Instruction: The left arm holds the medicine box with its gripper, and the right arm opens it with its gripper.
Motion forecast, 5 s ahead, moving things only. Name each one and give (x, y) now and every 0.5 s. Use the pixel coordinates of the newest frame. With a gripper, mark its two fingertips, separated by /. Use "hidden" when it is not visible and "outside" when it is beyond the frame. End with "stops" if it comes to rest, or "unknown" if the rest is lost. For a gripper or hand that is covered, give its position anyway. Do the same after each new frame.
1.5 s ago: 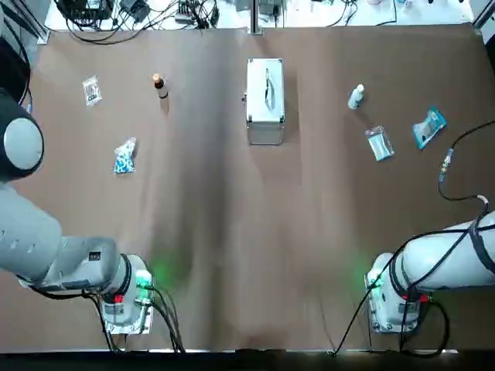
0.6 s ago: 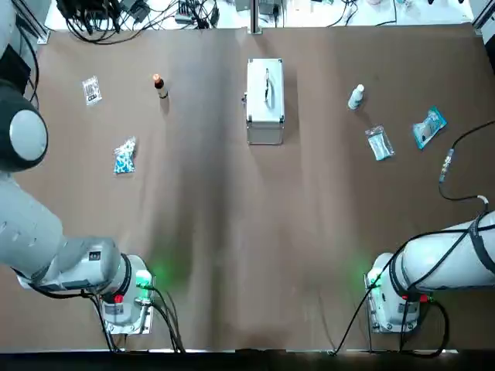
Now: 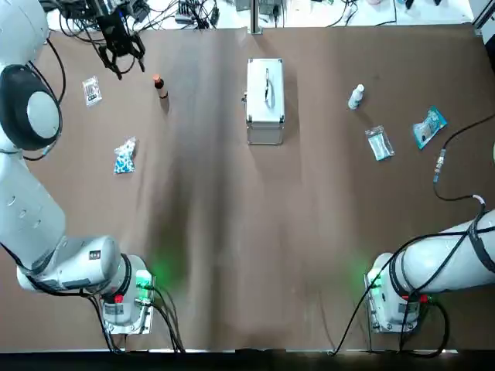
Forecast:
left gripper: (121, 79)/(143, 71) (146, 91)/(164, 78) (170, 103)/(185, 85) (197, 110)/(203, 89) (223, 110)/(223, 90) (233, 110)/(232, 91) (239, 113)/(240, 94) (243, 114)/(244, 95) (244, 112)/(245, 95) (244, 107)/(245, 94) (244, 106)/(245, 97)
right gripper: (408, 8)/(438, 5) (390, 13)/(418, 10) (373, 17)/(398, 16) (352, 24)/(375, 25) (318, 34)/(341, 39) (286, 50)/(307, 58) (269, 64)/(289, 71) (263, 75)/(281, 80) (261, 82)/(275, 86) (260, 85)/(270, 88) (261, 86)/(268, 88)

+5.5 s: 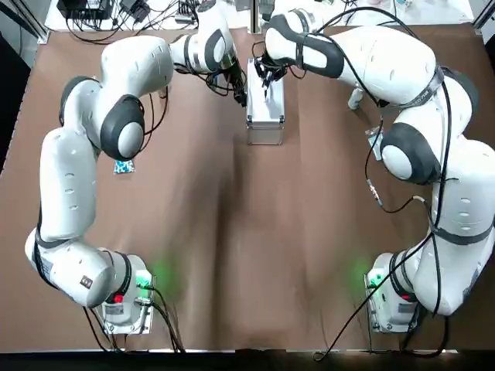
silver metal medicine box: (265, 100) (265, 100) (266, 98) (269, 95) (271, 94) stops
right gripper: (264, 87)/(267, 88) (266, 86)/(269, 87) (272, 83)/(275, 85) (283, 77)/(286, 78) (297, 77)/(300, 78) (302, 78)/(306, 80) (305, 79)/(309, 82) (305, 78)/(315, 84) (305, 75)/(321, 85) (310, 72)/(329, 85) (363, 34)/(384, 46)

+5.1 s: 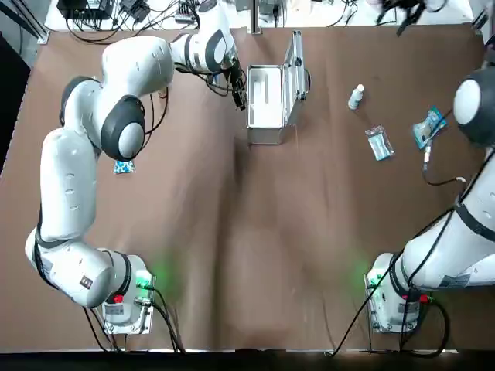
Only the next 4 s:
left gripper: (243, 109)/(244, 94) (230, 100)/(232, 80) (192, 78)/(204, 59) (155, 60)/(172, 44) (118, 40)/(142, 29) (87, 25)/(115, 17) (75, 19)/(104, 12) (71, 16)/(99, 10) (67, 14)/(94, 8)
right gripper: (377, 23)/(398, 36) (416, 3)/(444, 8) (417, 3)/(446, 5) outside outside outside outside outside (432, 5)/(464, 3)

